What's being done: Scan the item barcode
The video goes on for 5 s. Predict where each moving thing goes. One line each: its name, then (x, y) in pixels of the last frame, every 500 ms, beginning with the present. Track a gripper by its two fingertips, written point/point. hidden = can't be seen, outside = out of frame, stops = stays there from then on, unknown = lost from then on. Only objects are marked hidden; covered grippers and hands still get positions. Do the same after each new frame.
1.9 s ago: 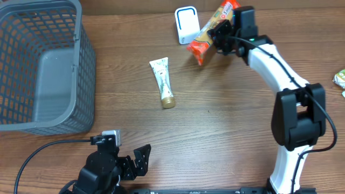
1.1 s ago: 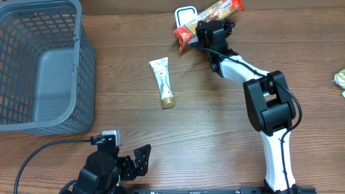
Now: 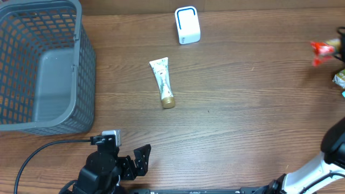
red and yellow spaghetti packet: (343, 46) (342, 69) (335, 68) (333, 65) stops
white tube with gold cap: (163, 82) (163, 82) (163, 82) (163, 82) (163, 82) (165, 81) (169, 79) (172, 76) (187, 47) (196, 16) (192, 16)
robot's right gripper: outside outside outside (234, 50)/(251, 57) (162, 74)/(184, 70) (149, 88)/(169, 82) (167, 84)/(176, 82) (173, 82)/(176, 81) (182, 47)/(186, 47) (192, 12)/(195, 13) (194, 18)/(196, 19)

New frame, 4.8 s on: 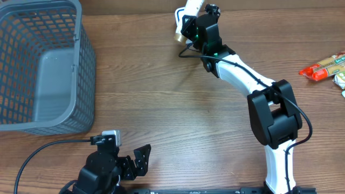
white tube with gold cap: (189, 16) (196, 17) (245, 16) (312, 13) hidden (344, 85) (343, 92) (343, 94) hidden (343, 94) (343, 94)
robot's right gripper: (188, 18)/(190, 19) (199, 16)/(201, 18) (218, 15)/(220, 17) outside outside outside outside (338, 74)/outside (283, 85)/(304, 108) (256, 119)/(282, 132) (261, 144)/(288, 154)

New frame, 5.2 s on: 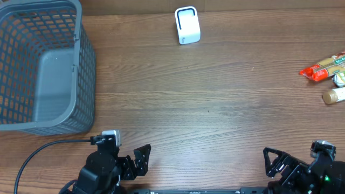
robot's right gripper: (261, 148)/(287, 159) (261, 149)/(287, 160) (258, 130)/(288, 131) (247, 115)/(274, 112) (250, 112)/(278, 108) (251, 111)/(279, 107) (253, 110)/(281, 107) (255, 109)/(285, 107) stops

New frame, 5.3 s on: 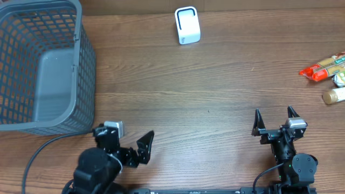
robot's left gripper: (122, 128)/(150, 132) (109, 110)/(138, 118) (104, 109)/(133, 113) (92, 116)/(121, 112) (90, 117)/(118, 112) stops

